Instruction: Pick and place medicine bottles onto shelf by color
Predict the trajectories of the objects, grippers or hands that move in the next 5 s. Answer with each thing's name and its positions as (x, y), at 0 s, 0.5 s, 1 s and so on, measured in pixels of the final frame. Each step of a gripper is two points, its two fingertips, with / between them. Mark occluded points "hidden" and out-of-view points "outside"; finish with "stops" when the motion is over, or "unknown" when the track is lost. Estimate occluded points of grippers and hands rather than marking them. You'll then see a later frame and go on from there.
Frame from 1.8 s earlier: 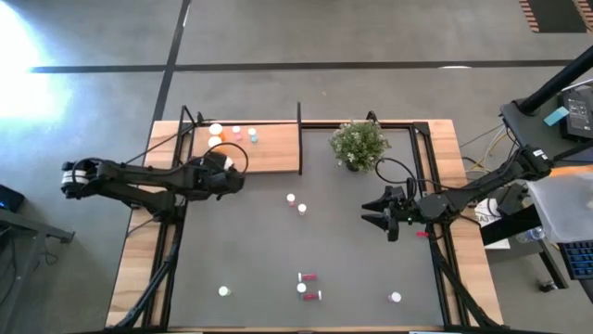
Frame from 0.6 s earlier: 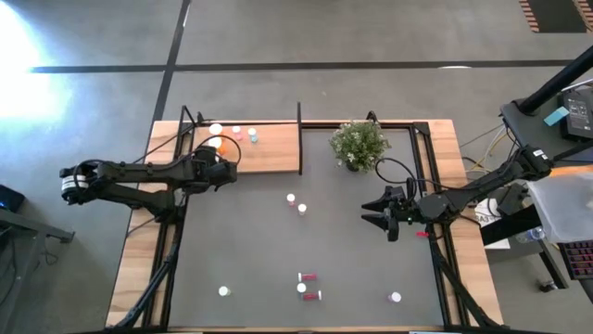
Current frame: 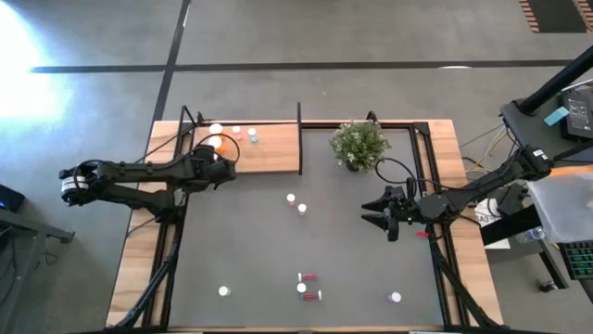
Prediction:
small pink bottle: (291, 199) (291, 199) (291, 199) (291, 199) (291, 199) (291, 199) (291, 199) (291, 199) (290, 198) (290, 197) (286, 188)
robot's left gripper: (206, 156)/(218, 158) (205, 157)/(219, 158) (209, 146)/(223, 149) (233, 136)/(246, 143) (277, 168)/(284, 180) (289, 185)/(295, 199) (288, 186)/(295, 201) (287, 189)/(294, 203) (289, 193)/(292, 200) (291, 193)/(294, 199) (290, 187)/(293, 193)

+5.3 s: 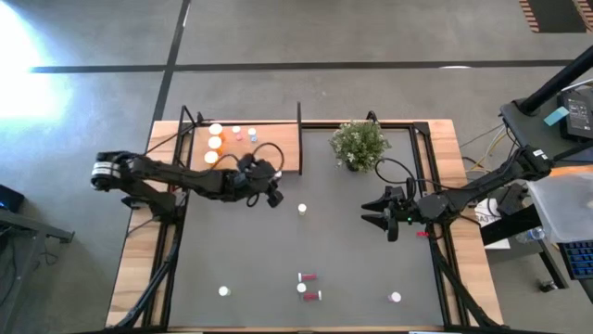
small pink bottle: (278, 176) (251, 164) (244, 152) (240, 146) (237, 146) (236, 146) (236, 146) hidden (236, 146) stops
robot's left gripper: (277, 171)/(281, 176) (249, 160)/(255, 163) (240, 147)/(247, 149) (237, 143)/(243, 145) (236, 143)/(242, 144) (234, 143)/(241, 144) (235, 141)/(245, 143) (248, 138)/(257, 141) (280, 159)/(287, 166) (297, 189)/(302, 197) (300, 197)/(308, 209)

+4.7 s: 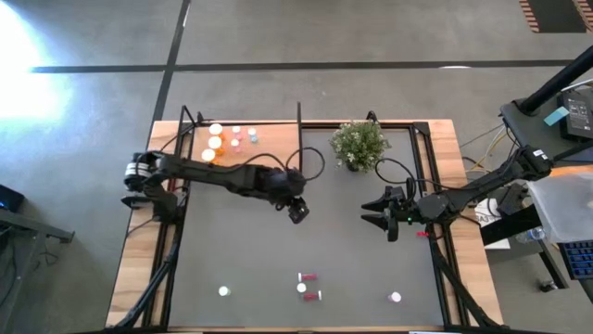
robot's left gripper: (298, 194)/(305, 203) (298, 199)/(307, 211) (298, 200)/(306, 212) (303, 202)/(307, 209) (301, 204)/(305, 210) (299, 204)/(303, 211) (301, 204)/(305, 211) (302, 204)/(304, 209) (292, 191)/(295, 196) (280, 162)/(283, 167) (275, 140)/(279, 145)

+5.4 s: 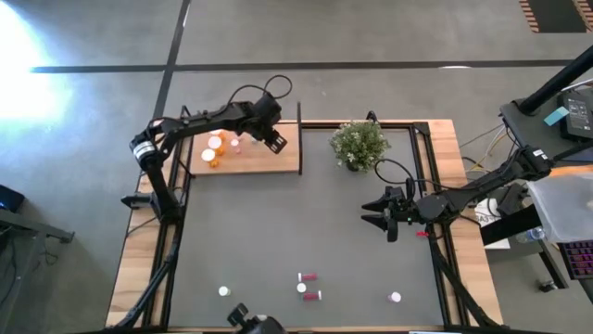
robot's left gripper: (270, 134)/(274, 138) (267, 131)/(272, 135) (266, 130)/(272, 134) (268, 126)/(275, 132) (273, 127)/(279, 134) (279, 180)/(285, 188) (278, 223)/(286, 228) (301, 247)/(308, 252) (306, 258)/(316, 264) (302, 278)/(312, 284) (254, 302)/(267, 305)

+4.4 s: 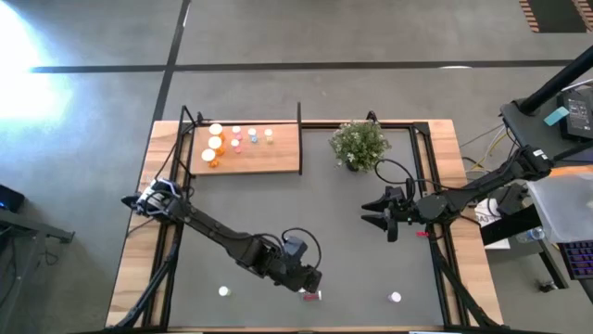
robot's left gripper: (306, 272)/(316, 278) (262, 302)/(275, 307) (222, 303)/(237, 304) (214, 294)/(228, 295) (217, 293)/(230, 294) (220, 292)/(229, 293) (227, 291)/(234, 292) (253, 264)/(259, 267) (264, 211)/(268, 215) (264, 166)/(266, 172) (267, 149)/(269, 154)

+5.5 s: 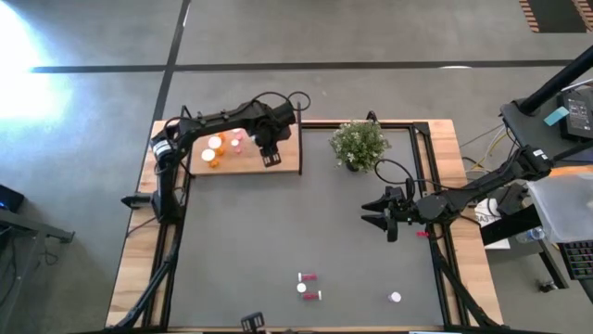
robot's left gripper: (267, 145)/(269, 151) (270, 144)/(271, 149) (269, 142)/(271, 150) (268, 137)/(272, 146) (265, 127)/(270, 136) (277, 128)/(282, 138) (301, 170)/(305, 182) (300, 208)/(303, 222) stops
robot's right gripper: (363, 216)/(362, 207) (363, 216)/(362, 207) (363, 216)/(362, 207) (363, 216)/(362, 207) (363, 216)/(362, 207) (364, 222)/(362, 214) (363, 209)/(363, 202) (370, 185)/(370, 181) (371, 188)/(368, 186) (356, 200)/(356, 192) (340, 251)/(340, 237)

